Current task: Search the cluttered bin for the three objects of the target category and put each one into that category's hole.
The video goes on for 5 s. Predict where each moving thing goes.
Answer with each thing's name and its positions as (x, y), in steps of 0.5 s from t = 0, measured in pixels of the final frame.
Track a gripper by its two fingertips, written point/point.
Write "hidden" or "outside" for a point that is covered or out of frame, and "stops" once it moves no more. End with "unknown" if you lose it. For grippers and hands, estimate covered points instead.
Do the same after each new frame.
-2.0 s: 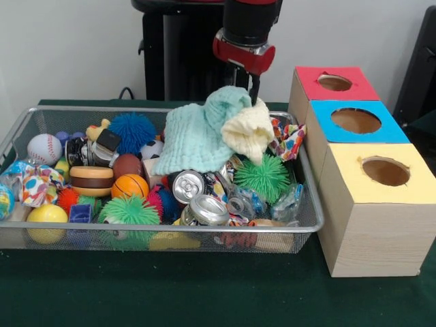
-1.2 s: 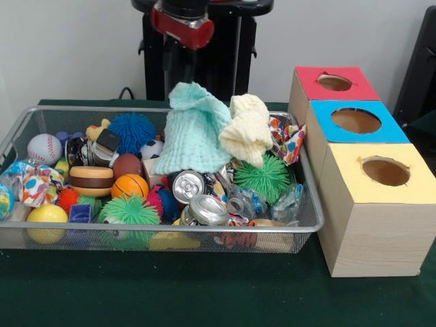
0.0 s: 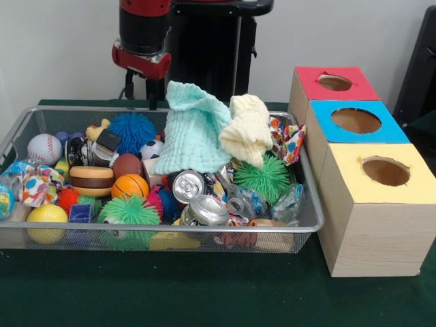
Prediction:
black wristwatch with grey strap: (105, 146) (105, 146) (105, 146) (105, 146) (103, 148) (104, 150) (110, 144) (111, 145) (111, 151) (108, 155) (103, 156)
gripper: (146, 106)/(129, 99) (148, 107)/(130, 101) (150, 113)/(132, 107) (134, 118)/(116, 112) (108, 128)/(89, 122) (99, 143)/(79, 138) (107, 138)/(88, 133) (109, 139)/(89, 133) (114, 150)/(93, 145) (115, 158)/(93, 152) (106, 158)/(84, 151)

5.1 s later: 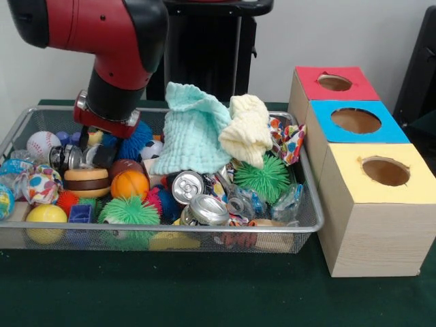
black wristwatch with grey strap: (101, 157) (76, 156) (74, 157) (76, 156) (79, 150) stops
gripper: (104, 157)/(82, 150) (84, 154)/(61, 145) (80, 156)/(58, 147) (81, 156)/(61, 147) (87, 143)/(68, 133) (87, 112)/(68, 102) (87, 103)/(69, 93) (97, 110)/(79, 101) (97, 115)/(78, 108) stops

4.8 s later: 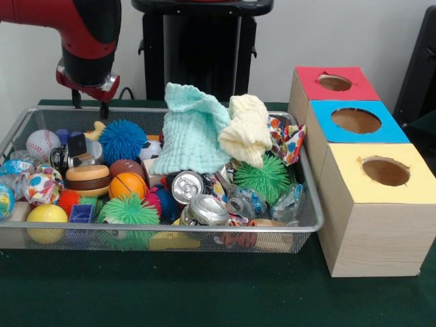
yellow plush duck: (95, 134) (95, 134) (95, 134) (96, 135) (91, 137) (88, 139) (86, 139) (85, 139) (79, 141) (75, 143) (74, 144)
gripper: (97, 116)/(77, 109) (97, 117)/(76, 111) (110, 127)/(89, 122) (127, 135)/(107, 131) (117, 137)/(96, 134) (111, 141)/(90, 138) (106, 141)/(85, 138) (99, 141)/(77, 137) (89, 141)/(67, 137) (84, 145)/(62, 141) (82, 147)/(67, 144)

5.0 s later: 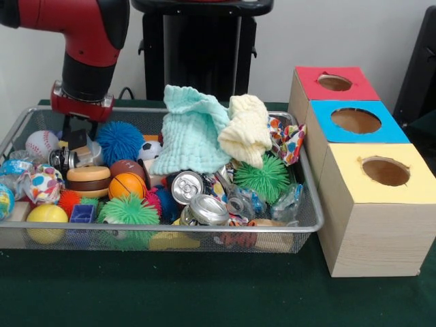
yellow plush duck: (74, 144) hidden hidden hidden hidden (81, 122) (83, 102) (98, 83) (130, 81) (169, 76) (183, 62)
black wristwatch with grey strap: (81, 144) (79, 145) (78, 146) (77, 146) (91, 150) (103, 153) stops
gripper: (82, 147)/(67, 144) (76, 149)/(76, 149) (76, 151)/(76, 151) (76, 151)/(76, 151) (77, 145)/(77, 145) (77, 122)/(77, 122) (78, 100)/(78, 100) (92, 81)/(92, 81) (126, 79)/(126, 79) (168, 76)/(168, 76) (183, 62)/(183, 62)

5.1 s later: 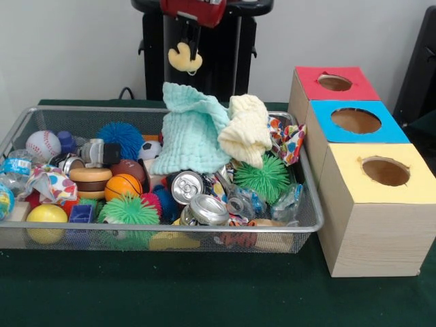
yellow plush duck: (185, 59) (199, 46) (225, 41) (250, 43) (265, 55) (274, 65) (288, 64) (298, 52) (304, 46) (309, 44) (313, 49)
gripper: (182, 58)/(182, 58) (193, 44)/(193, 44) (225, 39)/(225, 39) (251, 41)/(251, 41) (264, 53)/(264, 53) (269, 65)/(269, 65) (292, 63)/(292, 63) (296, 50)/(296, 50) (303, 43)/(303, 43) (307, 41)/(307, 41) (310, 46)/(310, 46)

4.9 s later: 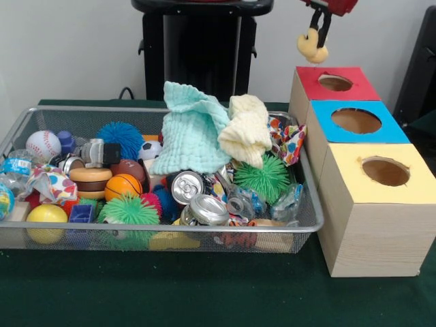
yellow plush duck: (312, 47) (317, 58) (324, 63) (326, 71) (319, 79) (317, 80) (325, 75) (331, 73) (335, 82) (336, 88) (337, 88)
gripper: (310, 45)/(310, 45) (316, 55)/(316, 55) (322, 62)/(322, 62) (325, 68)/(325, 68) (312, 79)/(312, 79) (310, 79)/(310, 79) (322, 71)/(322, 71) (328, 70)/(328, 70) (331, 85)/(331, 85) (332, 92)/(332, 92) (336, 92)/(329, 89)

